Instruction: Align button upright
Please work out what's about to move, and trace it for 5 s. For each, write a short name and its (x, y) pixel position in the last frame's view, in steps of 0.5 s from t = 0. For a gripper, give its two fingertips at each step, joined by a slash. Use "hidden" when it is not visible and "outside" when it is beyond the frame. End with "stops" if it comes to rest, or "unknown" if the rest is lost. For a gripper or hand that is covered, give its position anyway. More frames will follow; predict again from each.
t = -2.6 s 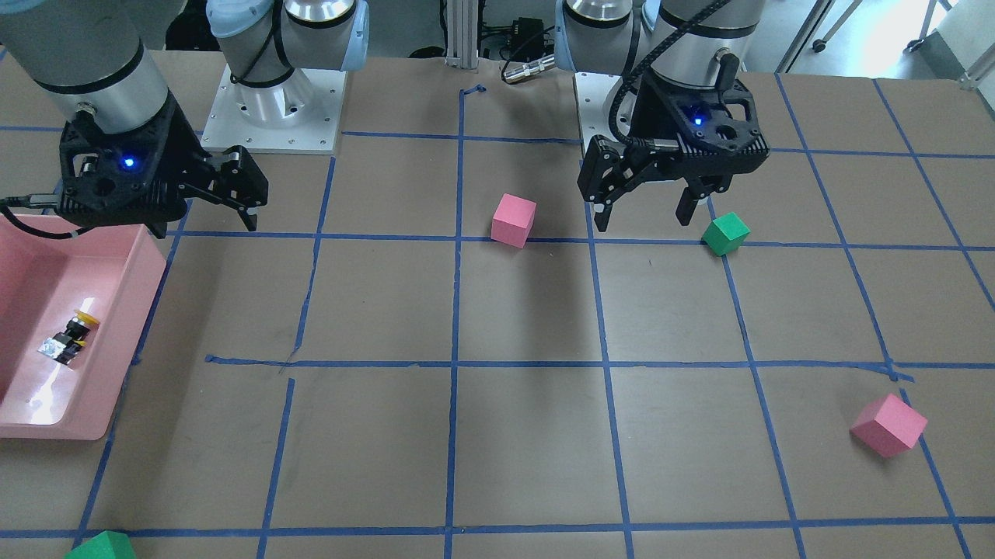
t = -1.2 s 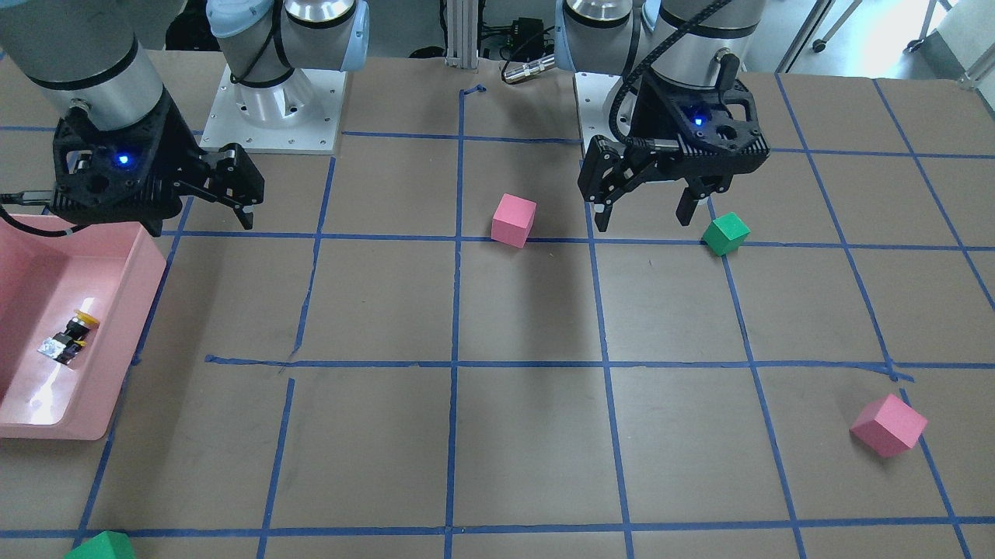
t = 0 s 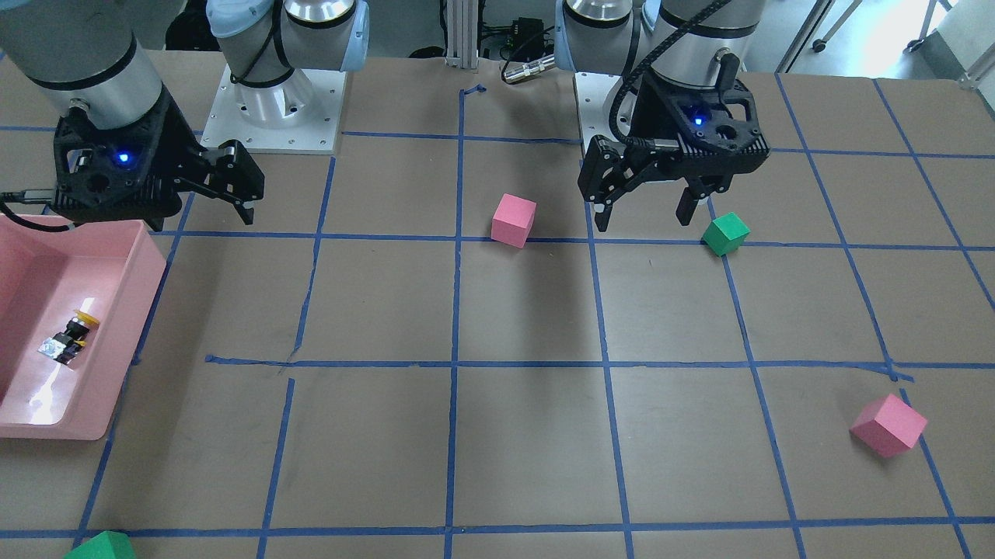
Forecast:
yellow-capped push button: (68, 339) (68, 339) (68, 339) (68, 339) (68, 339) (68, 339) (68, 339) (62, 336) (52, 333) (42, 329) (73, 343)
robot's right gripper: (247, 219)/(164, 225) (199, 229)/(115, 230) (113, 247)/(28, 245) (66, 267)/outside (48, 289)/outside (67, 320)/(7, 312) (88, 344)/(33, 336) (91, 338)/(36, 329) (91, 332)/(58, 327) (72, 328)/(52, 324) (38, 317)/(16, 314)

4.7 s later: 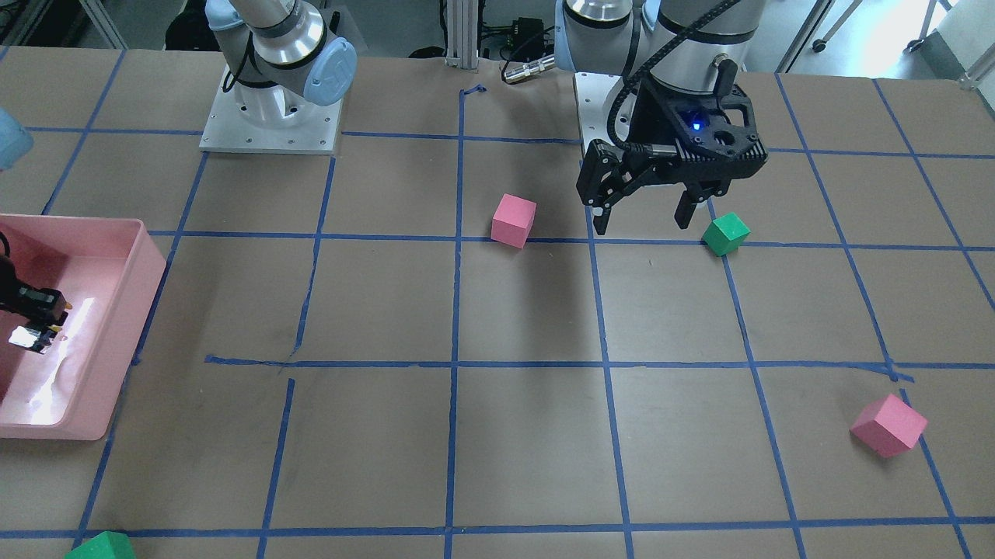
yellow-capped push button: (39, 328) (92, 351) (145, 375) hidden hidden hidden hidden hidden (468, 402) stops
robot's right gripper: (63, 322)/(42, 318) (22, 317)/outside (88, 344)/(59, 346) (269, 372)/(242, 378) (406, 386)/(384, 392) (456, 389)/(435, 393) (478, 389)/(458, 391) (485, 386)/(450, 390) (479, 368)/(416, 377) (397, 317)/(322, 330) (331, 240)/(248, 254)

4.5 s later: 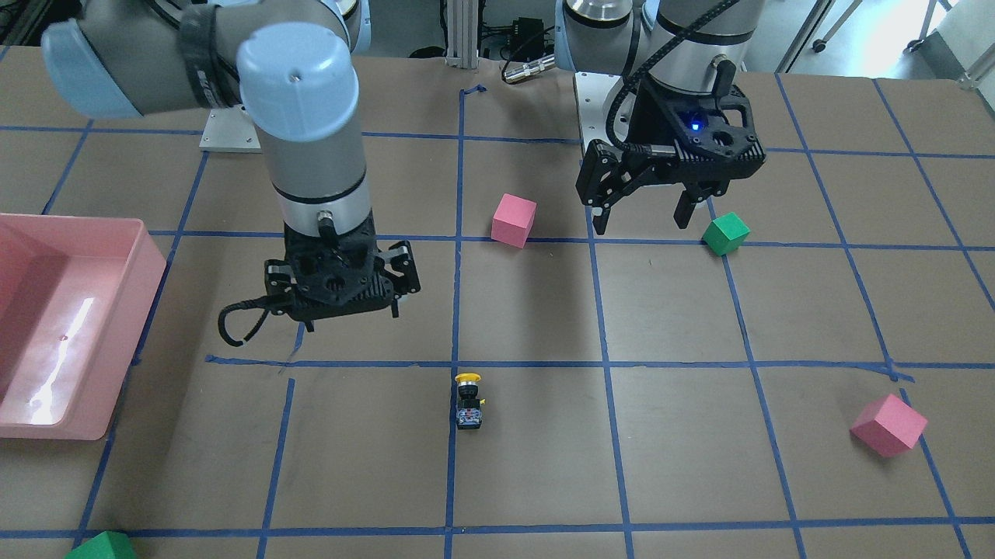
robot's left gripper: (676, 224)/(601, 230) (675, 224)/(601, 230) (676, 224)/(601, 230) (675, 224)/(601, 231) (667, 233)/(595, 240) (667, 241)/(594, 248) (626, 255)/(556, 264) (585, 290)/(516, 296) (552, 313)/(490, 317) (525, 339)/(466, 338) (511, 351)/(456, 352)
robot's right gripper: (389, 309)/(313, 322) (328, 233)/(245, 247) (292, 199)/(203, 209) (254, 210)/(168, 213) (258, 204)/(176, 199) (262, 203)/(182, 197) (260, 197)/(178, 192) (264, 177)/(184, 172) (257, 169)/(175, 163) stops

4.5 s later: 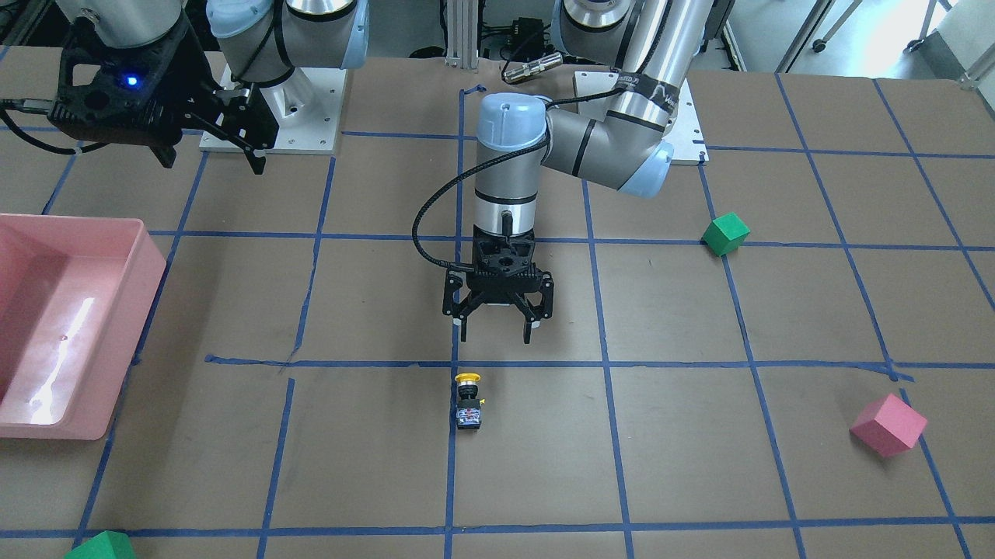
yellow-capped push button: (468, 402) (468, 402) (468, 402) (468, 402) (468, 402) (468, 402) (467, 401) (467, 396) (468, 391) (463, 380) (451, 361)
robot's left gripper: (524, 341)/(466, 339) (509, 353)/(454, 354) (500, 364)/(449, 367) (496, 375)/(448, 378) (490, 382)/(447, 383) (486, 383)/(444, 384) (477, 386)/(452, 386) (475, 384)/(449, 384) (472, 380)/(445, 380) (478, 351)/(452, 354) (452, 321)/(431, 333)

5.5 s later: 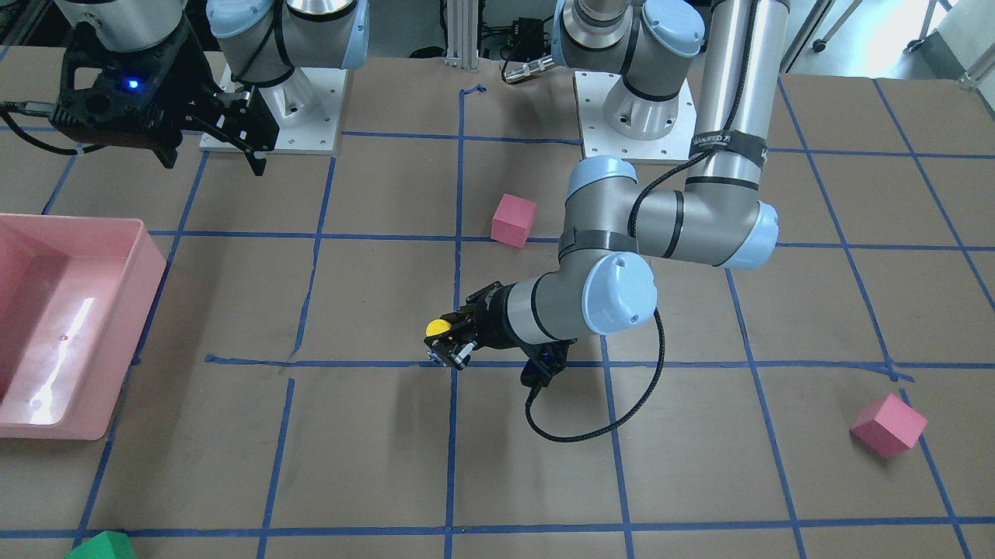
robot's left gripper: (443, 322)/(429, 341) (458, 337)/(446, 357) (454, 334)/(442, 354) (453, 333)/(441, 354) (463, 330)/(446, 360) (488, 324)/(459, 367) (559, 321)/(513, 346) (630, 271)/(566, 275) (665, 228)/(591, 222) (678, 195)/(599, 184) (684, 181)/(604, 171)

